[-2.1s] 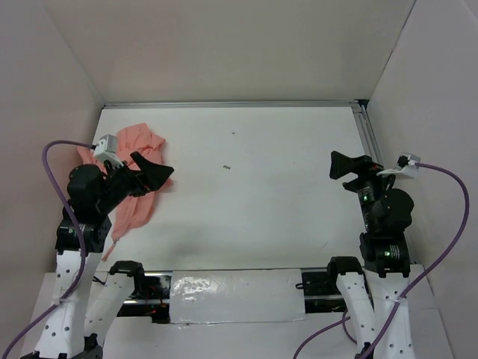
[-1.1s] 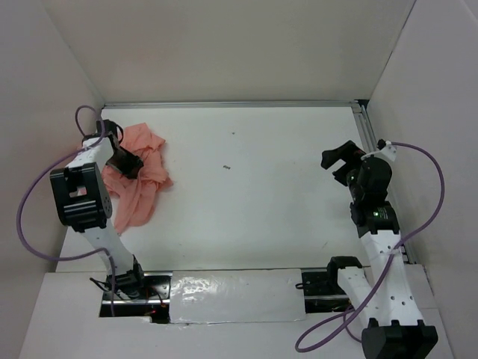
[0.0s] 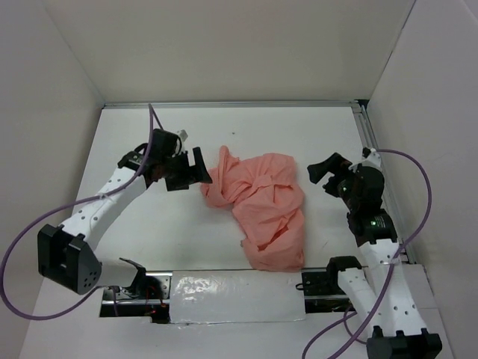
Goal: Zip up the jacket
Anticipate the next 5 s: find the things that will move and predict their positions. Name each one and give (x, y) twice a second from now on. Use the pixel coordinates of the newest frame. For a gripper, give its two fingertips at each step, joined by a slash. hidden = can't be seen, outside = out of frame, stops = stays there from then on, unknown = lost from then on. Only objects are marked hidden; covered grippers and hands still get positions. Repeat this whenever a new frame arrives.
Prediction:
salmon pink jacket: (261, 205) (262, 205) (263, 202) (278, 141) (266, 138) (244, 181) (234, 202) (230, 203) (222, 205) stops
robot's left gripper: (189, 187)/(211, 181) (204, 178)/(225, 171) (221, 176)/(221, 176) (194, 67)/(194, 67) (88, 53)/(88, 53) (141, 116)/(141, 116) (131, 150)/(131, 150) (110, 163)/(125, 141) (147, 173)/(162, 155) (189, 212)/(213, 205) (162, 242)/(184, 227)
robot's right gripper: (309, 166)/(329, 177) (290, 160)/(311, 171) (287, 166)/(287, 166) (349, 47)/(349, 47) (474, 78)/(474, 78) (287, 153)/(287, 153) (254, 164)/(254, 164) (161, 198)/(163, 197) (228, 180)/(251, 174) (261, 191)/(285, 183) (259, 190)/(270, 183)

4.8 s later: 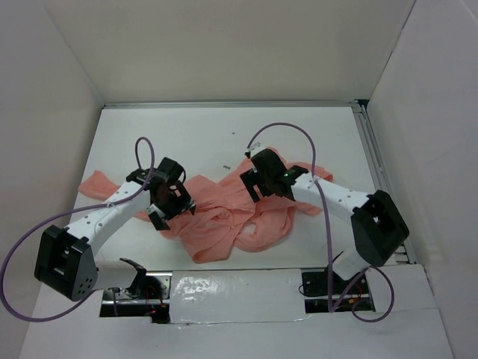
salmon pink jacket: (220, 205) (220, 205) (220, 205) (220, 205) (220, 205) (221, 204) (250, 176) (288, 184) (261, 198) (238, 218) (233, 221)
robot's left gripper: (169, 227)/(191, 213) (168, 239)/(186, 226) (182, 223)/(205, 212) (228, 196)/(249, 201) (239, 179)/(256, 185) (246, 192)/(246, 192) (239, 123)/(239, 123) (216, 149)/(216, 149) (215, 120)/(215, 120) (204, 156)/(204, 156) (169, 188)/(188, 178)
robot's right gripper: (255, 193)/(275, 181) (268, 179)/(268, 179) (276, 163)/(299, 163) (300, 168)/(320, 182) (295, 171)/(313, 187) (303, 177)/(306, 180) (327, 124)/(327, 124) (389, 134)/(389, 134) (318, 90)/(318, 90) (260, 125)/(272, 129) (273, 172)/(293, 179)

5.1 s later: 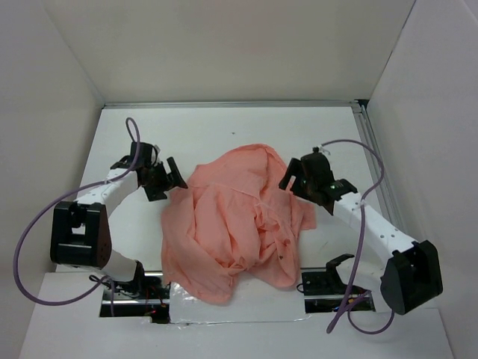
salmon pink jacket: (233, 221) (233, 221) (236, 207) (234, 122) (243, 128) (253, 203) (247, 205) (246, 206) (246, 204) (246, 175) (246, 171)
robot's left gripper: (167, 196)/(186, 186) (178, 200)/(196, 193) (190, 179)/(190, 179) (144, 86)/(144, 86) (74, 53)/(74, 53) (201, 111)/(201, 111) (191, 131)/(209, 126) (169, 162)/(190, 152) (209, 212)/(229, 208) (210, 166)/(227, 157) (194, 165)/(212, 156)
robot's right gripper: (281, 183)/(301, 192) (289, 199)/(306, 209) (297, 192)/(297, 192) (351, 108)/(351, 108) (472, 60)/(472, 60) (299, 85)/(299, 85) (277, 104)/(287, 109) (268, 139)/(291, 147) (264, 202)/(287, 209) (253, 153)/(273, 161) (257, 155)/(280, 161)

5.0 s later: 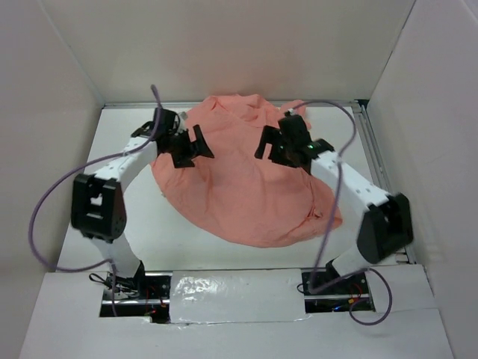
salmon pink jacket: (246, 171) (243, 171) (242, 170) (242, 170) (242, 170) (244, 171) (255, 174) stops
robot's left gripper: (194, 165)/(212, 156) (141, 179)/(155, 162) (133, 158)/(147, 142) (136, 156)/(149, 142) (148, 148)/(148, 148) (144, 138)/(144, 138) (243, 180)/(243, 180) (223, 208)/(245, 215) (216, 149)/(236, 146) (222, 156)/(239, 154) (227, 167)/(230, 167)
robot's right gripper: (257, 155)/(280, 161) (306, 204)/(325, 221) (313, 209)/(319, 214) (310, 197)/(327, 210) (315, 189)/(332, 204) (321, 190)/(337, 206) stops

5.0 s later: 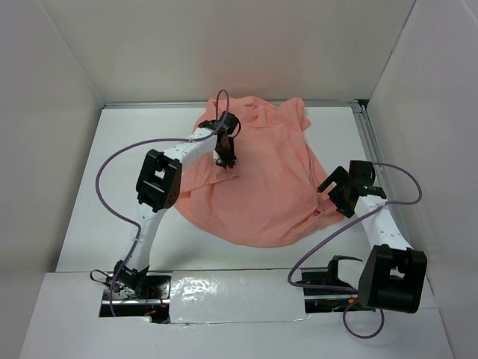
salmon pink jacket: (255, 176) (256, 176) (260, 176) (265, 181) (265, 182) (256, 174) (244, 176) stops
robot's left gripper: (226, 168)/(232, 167) (226, 158)/(226, 158) (259, 178)/(259, 178) (252, 219)/(273, 227) (223, 197)/(243, 196) (206, 198)/(224, 192) (202, 203)/(221, 197) (209, 205)/(229, 202) (216, 219)/(236, 219) (219, 224)/(238, 224) (218, 226)/(237, 227)
robot's right gripper: (320, 191)/(337, 208) (319, 191)/(336, 208) (322, 186)/(338, 204) (328, 190)/(344, 209) (330, 201)/(346, 220) (342, 188)/(342, 188) (289, 189)/(289, 189) (291, 207)/(313, 214) (268, 221)/(288, 221) (281, 217)/(296, 219) (285, 217)/(289, 217)

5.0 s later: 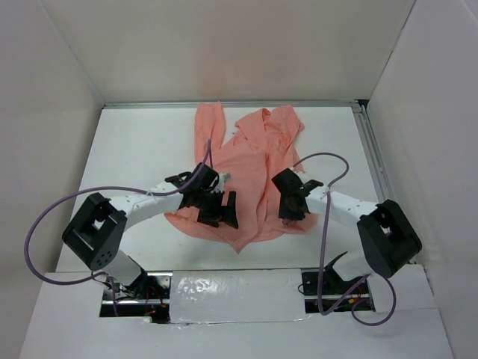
robot's left gripper: (218, 226)/(237, 226) (219, 228)/(238, 229) (222, 228)/(241, 229) (222, 228)/(241, 229) (222, 228)/(241, 229) (219, 229)/(239, 231) (218, 236)/(238, 243) (218, 244)/(233, 251) (210, 233)/(232, 244) (215, 233)/(233, 244) (217, 242)/(233, 252)
robot's right gripper: (284, 217)/(291, 218) (281, 211)/(281, 211) (268, 245)/(268, 245) (263, 245)/(273, 245) (263, 244)/(270, 245) (260, 242)/(263, 242) (265, 232)/(265, 232) (276, 230)/(276, 230) (278, 229)/(278, 229) stops

